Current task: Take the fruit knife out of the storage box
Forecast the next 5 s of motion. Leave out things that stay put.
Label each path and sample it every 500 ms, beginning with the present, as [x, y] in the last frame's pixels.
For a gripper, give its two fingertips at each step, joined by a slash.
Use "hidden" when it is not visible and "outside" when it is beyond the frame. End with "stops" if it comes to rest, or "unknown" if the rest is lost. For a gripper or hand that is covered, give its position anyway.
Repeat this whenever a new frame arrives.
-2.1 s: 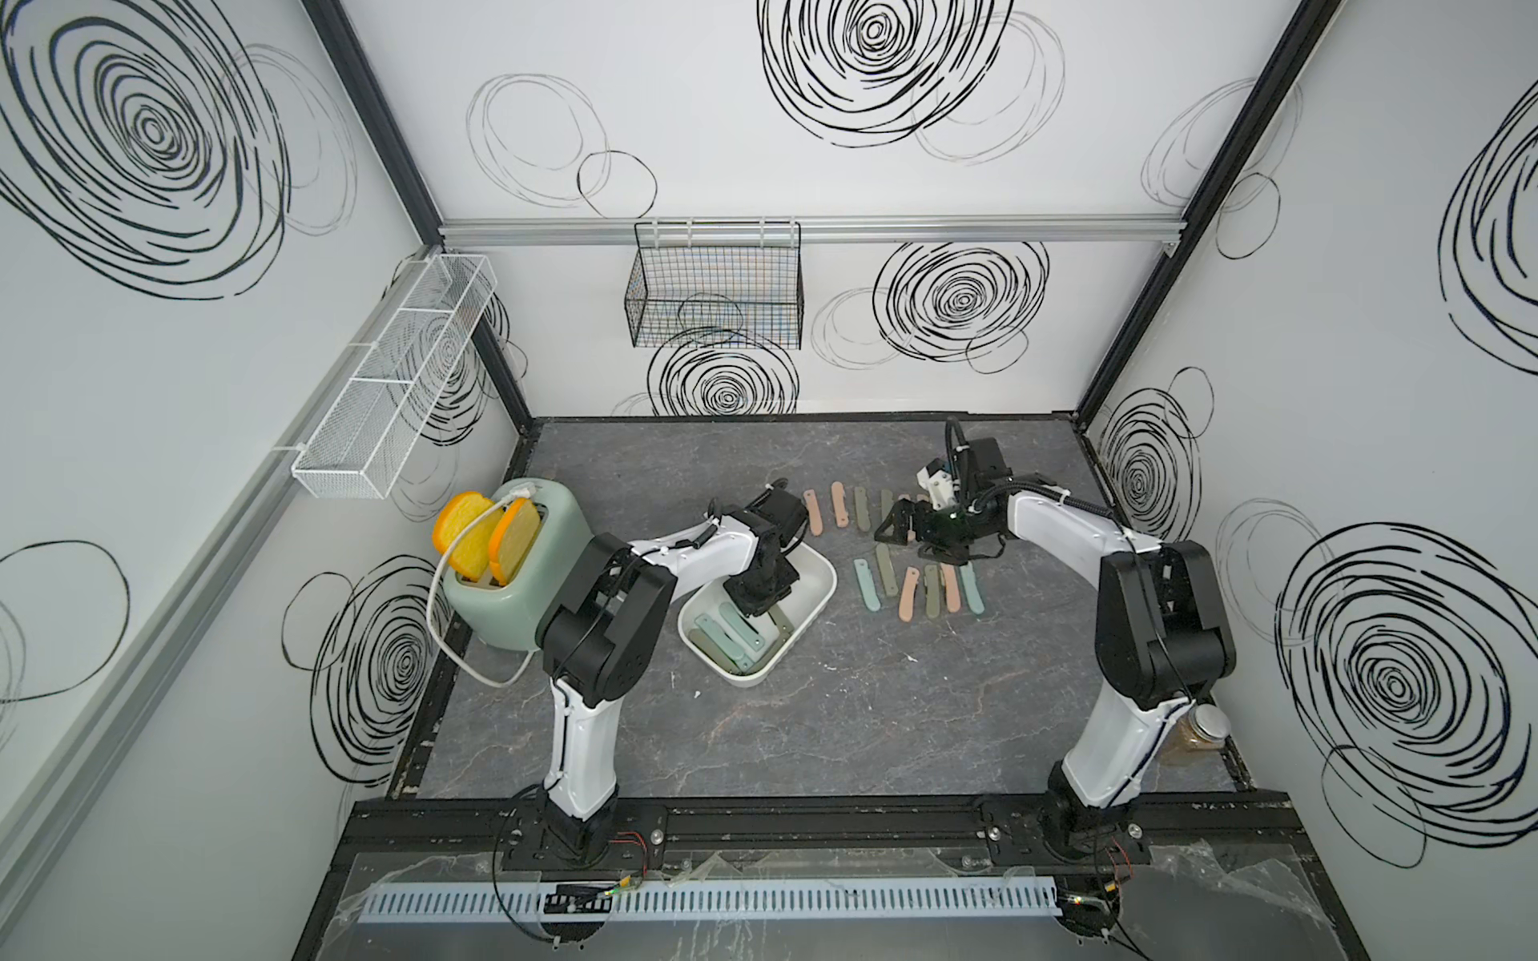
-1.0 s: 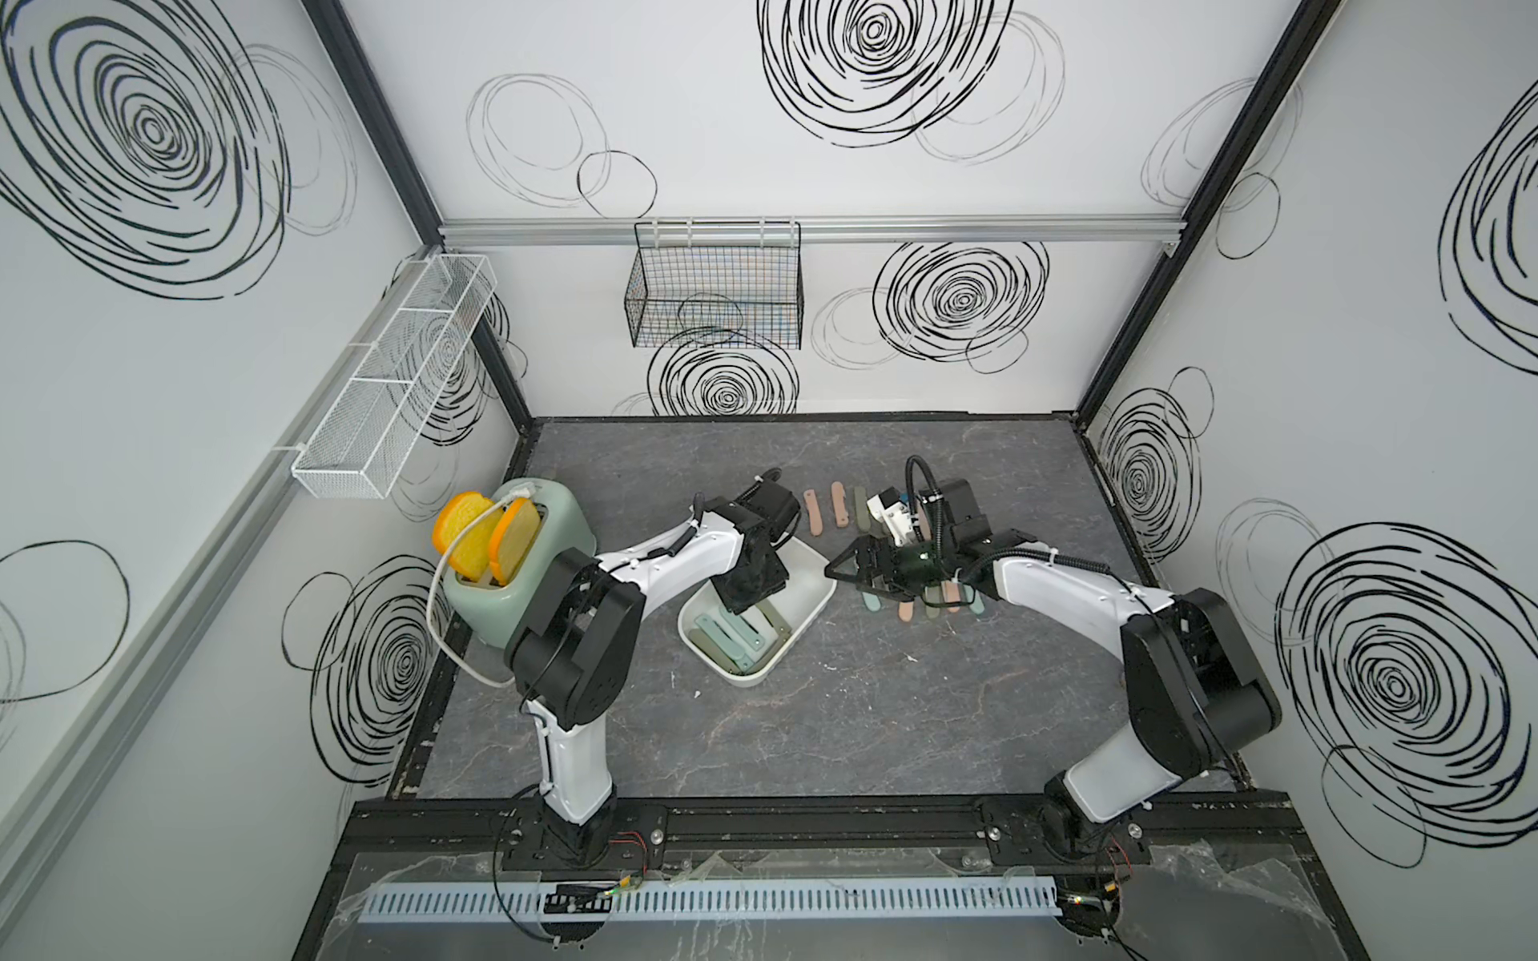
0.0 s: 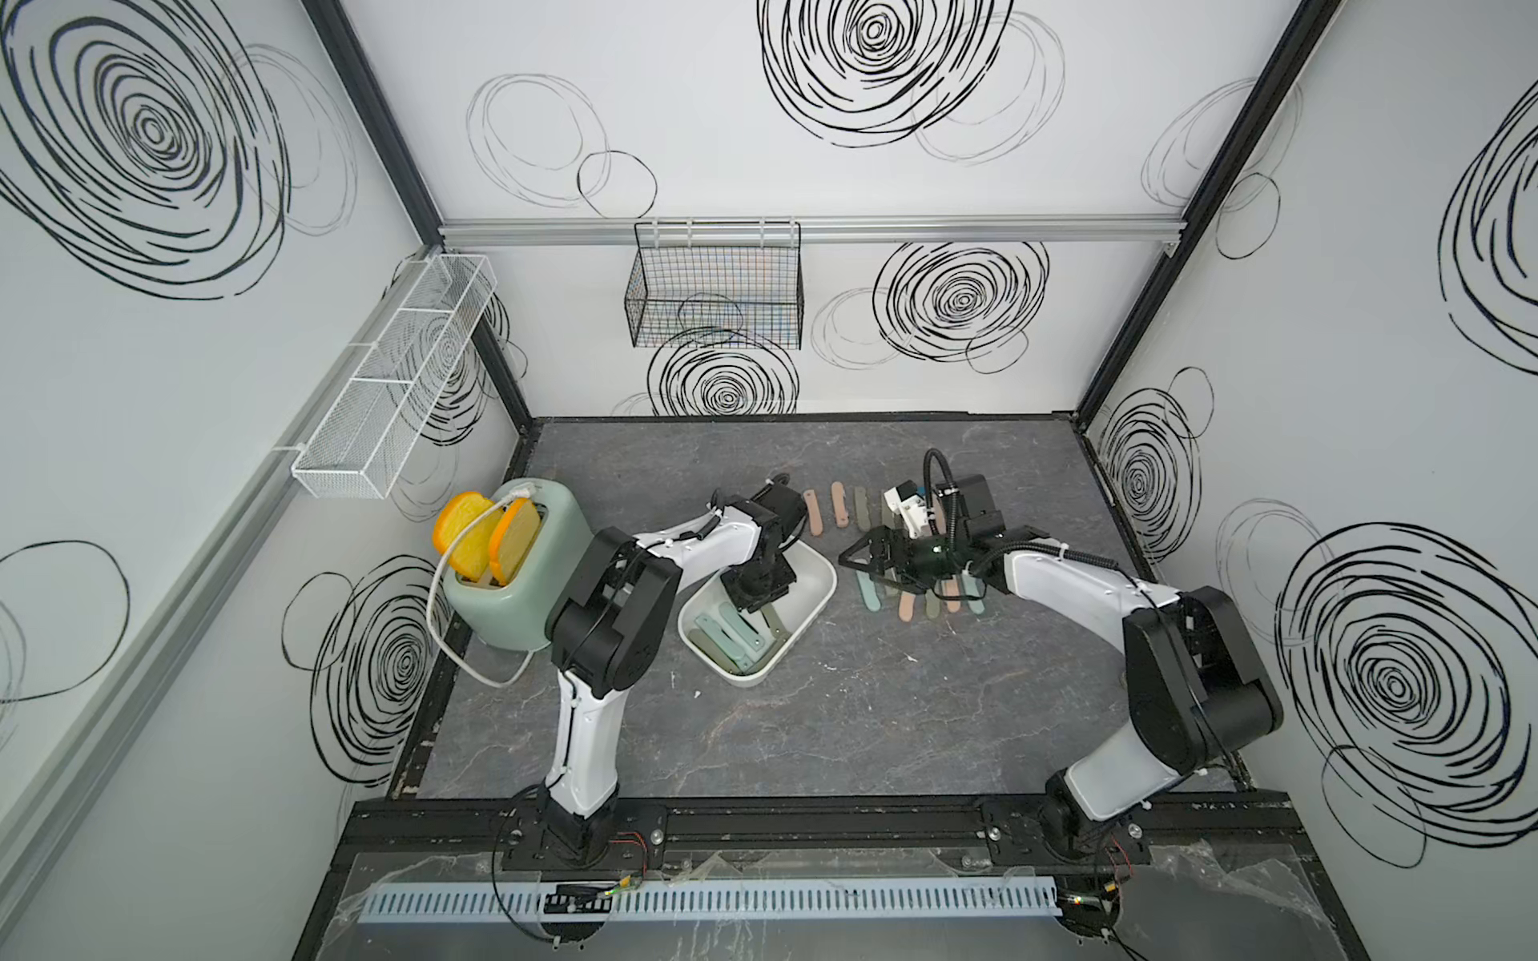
right gripper: [839, 557]/[853, 572] [833, 560]/[848, 574] [822, 569]/[836, 584] [795, 582]/[810, 597] [791, 582]/[805, 596] [809, 572]/[823, 587] [832, 560]/[846, 576] [849, 555]/[864, 572] stops

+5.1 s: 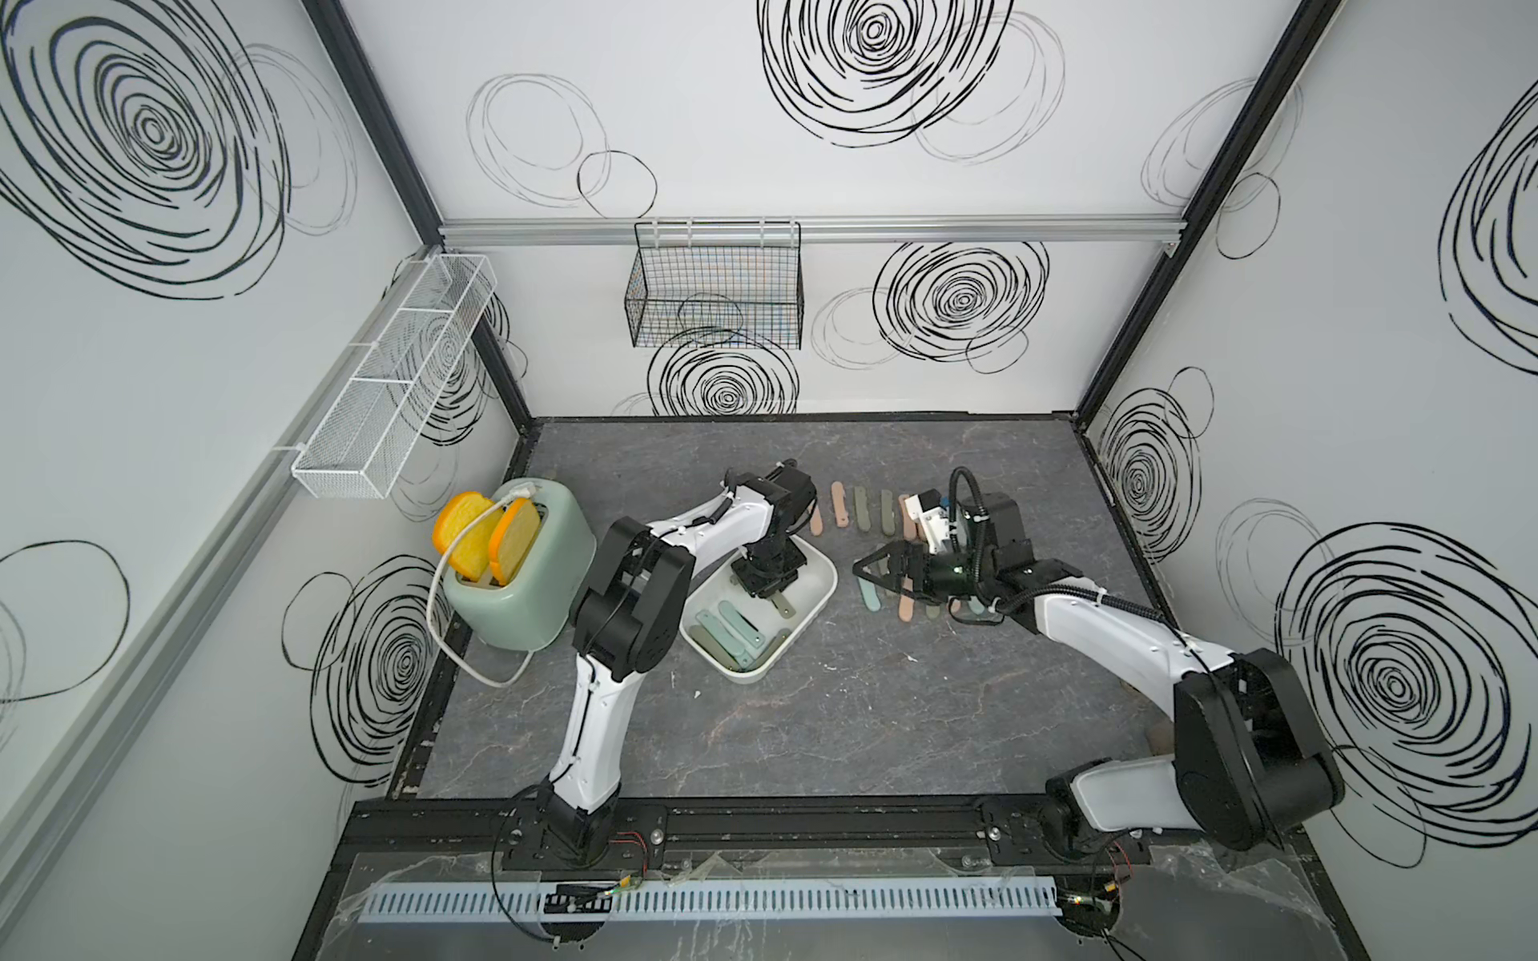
olive green fruit knife: [776, 596] [771, 581] [772, 574] [775, 574] [782, 574] [783, 574] [798, 565] [832, 551] [848, 568] [841, 583] [836, 589]
left gripper: [762, 596]/[779, 586] [757, 581]/[774, 574] [758, 574]/[774, 567] [763, 571]/[777, 564] [767, 569]/[781, 562] [761, 570]/[787, 555] [759, 567]/[788, 533] [776, 559]/[762, 522] [774, 566]/[756, 529] [775, 567]/[758, 531] [765, 558]/[746, 522]
right gripper: [853, 565]/[868, 581] [836, 577]/[851, 591] [803, 580]/[817, 595] [784, 568]/[793, 584] [777, 575]/[784, 586] [781, 577]/[786, 584] [797, 572]/[802, 580] [834, 566]/[839, 576] [848, 579]/[853, 589] [847, 583]/[854, 594] [830, 545]/[839, 560]

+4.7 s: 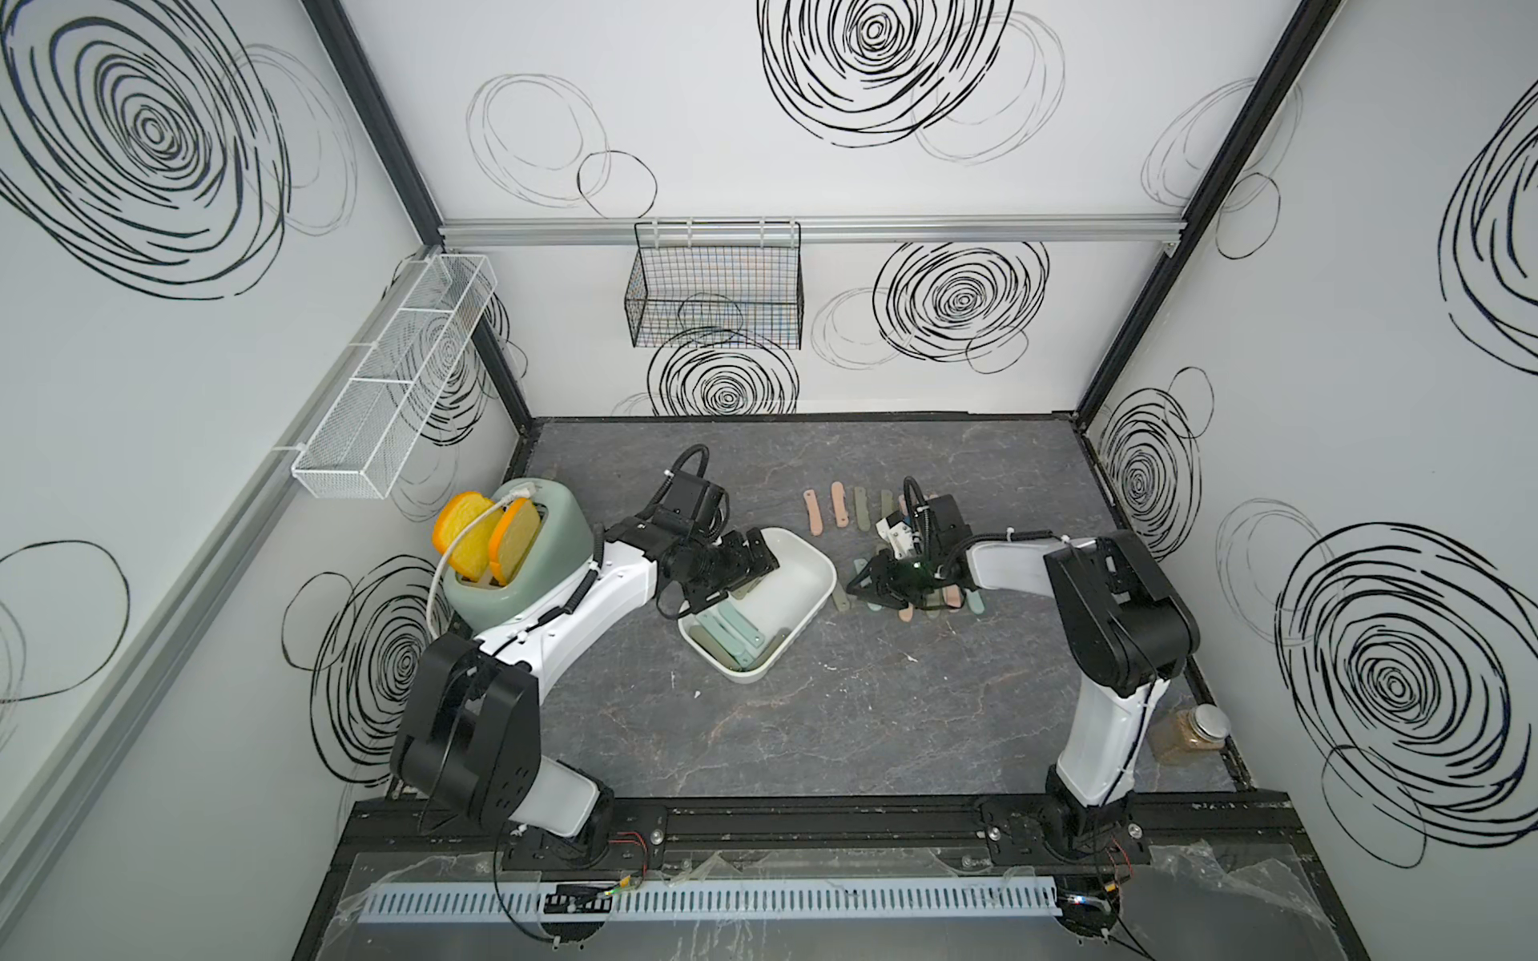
mint green fruit knife: [740, 622] [740, 622] [742, 625] [744, 628] [745, 629] [751, 621] [767, 594] [798, 575] [842, 562] [855, 562] [849, 573]
left gripper: [776, 567]/[759, 531] [757, 553]/[738, 517] [721, 577]/[705, 541] [685, 601]/[673, 565] [666, 616]/[656, 580] [674, 612]/[662, 577] [688, 596]/[671, 562] [719, 587]/[701, 552] [760, 583]/[744, 545] [779, 583]/[765, 546] [781, 585]/[768, 548]
right gripper: [846, 584]/[853, 596] [819, 519]/[829, 536] [784, 561]/[797, 568] [749, 604]/[764, 600] [729, 629]/[745, 620] [736, 618]/[751, 611] [752, 592]/[767, 584] [784, 568]/[798, 563] [830, 549]/[842, 545] [844, 549]/[856, 545] [838, 562]/[853, 557]

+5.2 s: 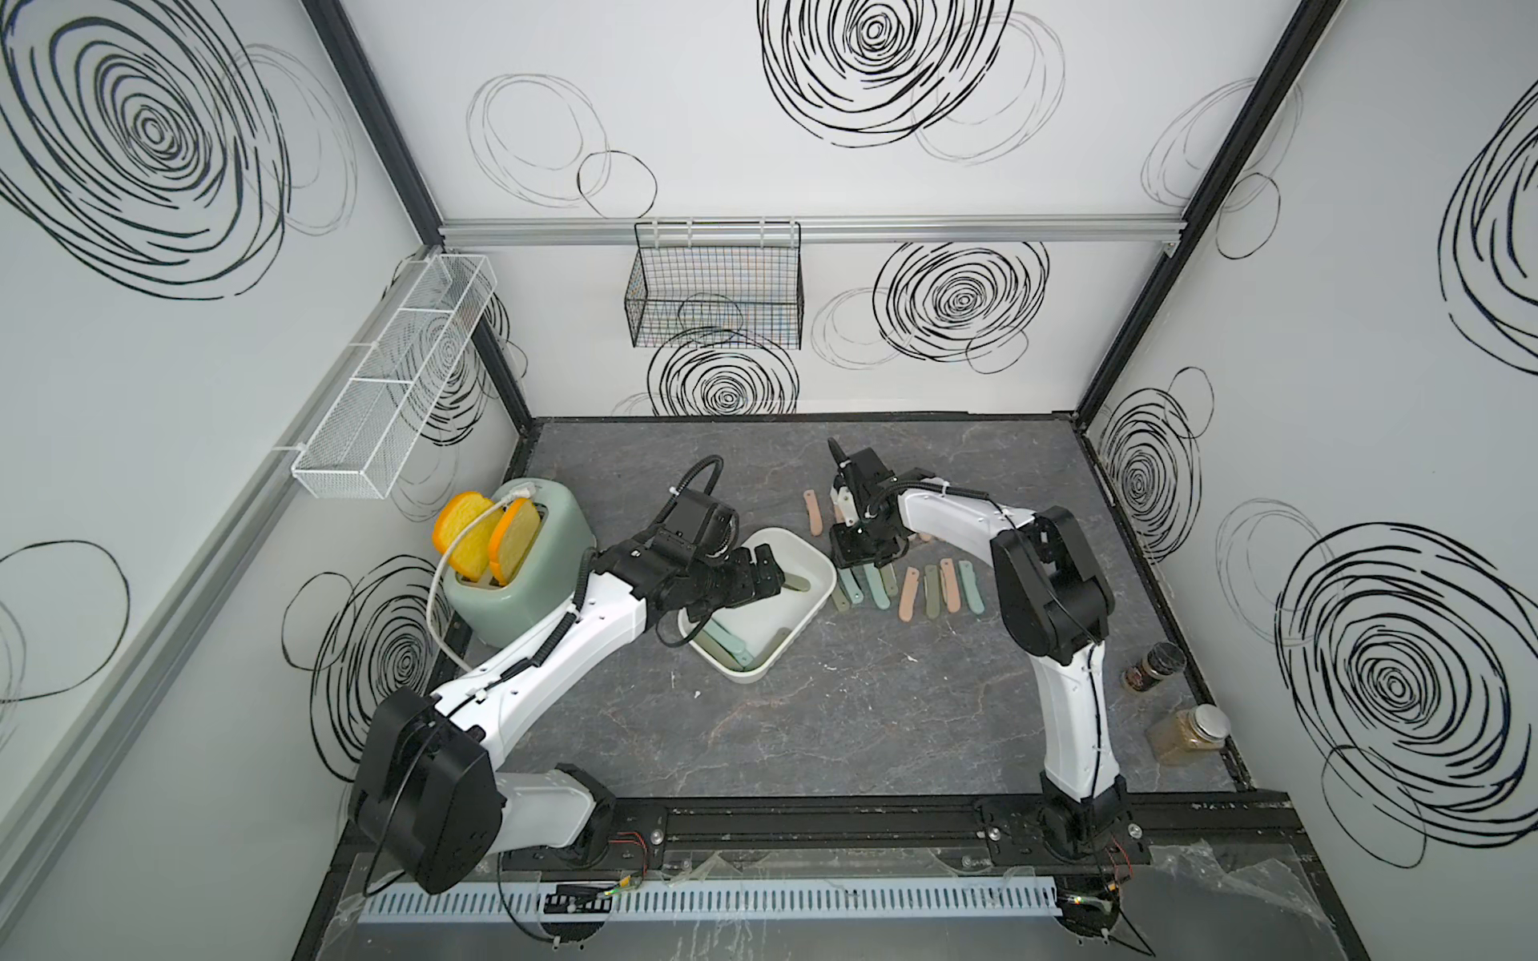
left gripper: [781, 586]/[769, 548] [752, 562]/[733, 526] [707, 572]/[687, 538] [704, 584]/[685, 550] [706, 586]/[687, 552] [708, 588]/[689, 554] [716, 588]/[697, 554] stops
right gripper: [836, 567]/[853, 562] [829, 543]/[848, 538] [759, 581]/[779, 572] [764, 593]/[783, 581] [764, 590]/[783, 579] [764, 586]/[783, 576] [764, 588]/[783, 577] [763, 598]/[783, 586] [762, 605]/[783, 593] [767, 601]/[783, 589] [771, 596]/[786, 584]

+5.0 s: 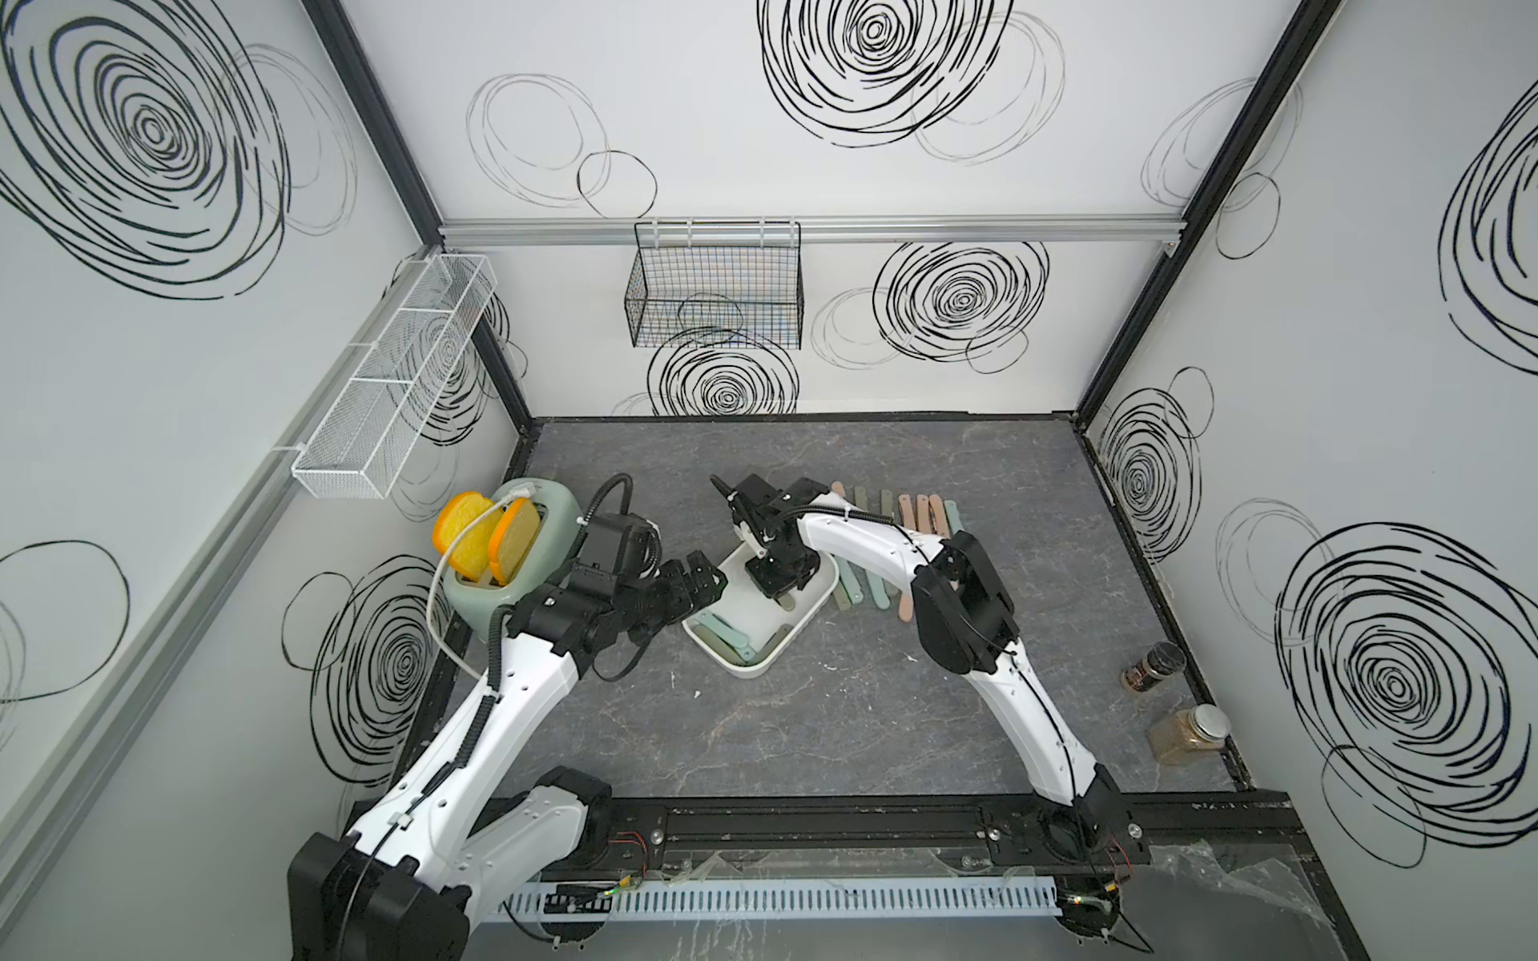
olive green fruit knife: [779, 589] [776, 586] [793, 562] [827, 570] [868, 628] [866, 640] stops
left gripper: [723, 589]/[704, 555] [726, 586]/[707, 553] [751, 586]/[734, 551] [778, 601]/[767, 562] [801, 635]/[800, 590] [797, 639]/[798, 593] [780, 625]/[777, 580] [744, 611]/[733, 567] [720, 627]/[708, 584] [717, 635]/[707, 592] [709, 641]/[697, 598]
right gripper: [771, 596]/[786, 584] [769, 591]/[783, 581] [786, 565]/[800, 559] [820, 571]/[834, 567] [861, 628]/[875, 626] [857, 642]/[876, 640] [842, 624]/[863, 621] [799, 599]/[821, 592] [752, 621]/[773, 611] [732, 642]/[754, 632] [727, 636]/[748, 626]

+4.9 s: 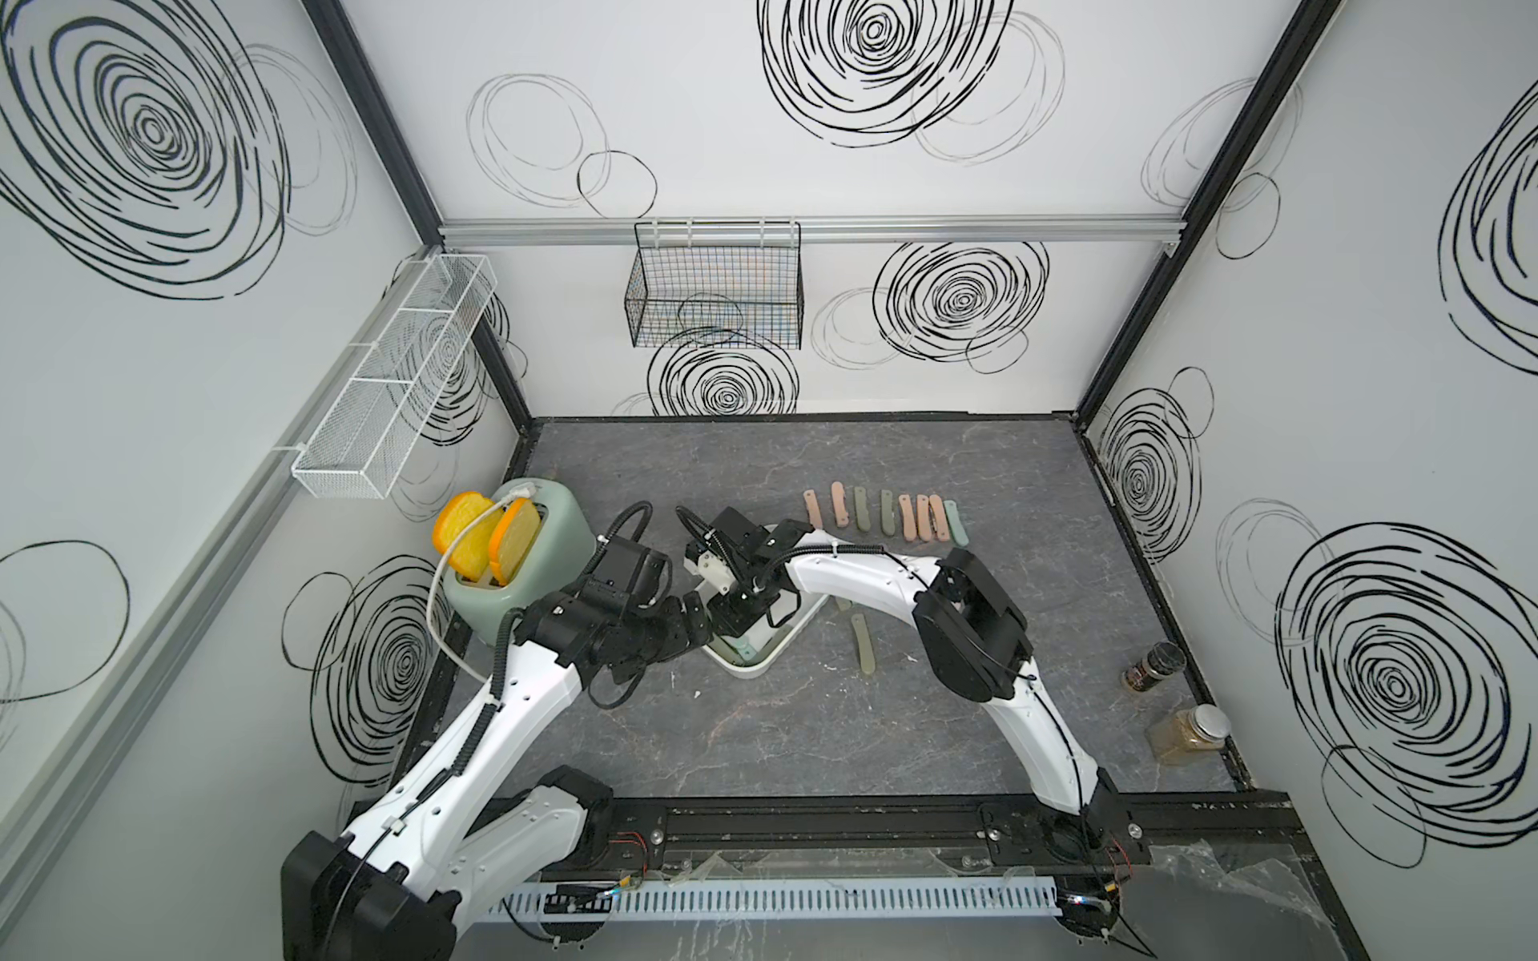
mint green fruit knife: [738, 637] [743, 634] [745, 632] [751, 626] [758, 621] [762, 617] [762, 617] [762, 616] [760, 615] [813, 598] [883, 617]
left gripper: [709, 639]/[697, 596] [709, 646]/[697, 605] [711, 649]/[697, 605] [712, 650]/[698, 607] [713, 651]/[699, 609] [714, 651]/[699, 610] [714, 653]/[699, 612] [714, 655]/[699, 614] [724, 650]/[709, 608] [759, 642]/[746, 597] [809, 651]/[803, 608]
right gripper: [726, 637]/[747, 627] [731, 632]/[750, 622] [735, 632]/[752, 622] [740, 629]/[756, 619] [745, 626]/[760, 617] [747, 625]/[762, 615] [747, 623]/[762, 613] [747, 619]/[762, 611] [750, 609]/[765, 602] [801, 594]/[816, 587] [871, 623]/[887, 619]

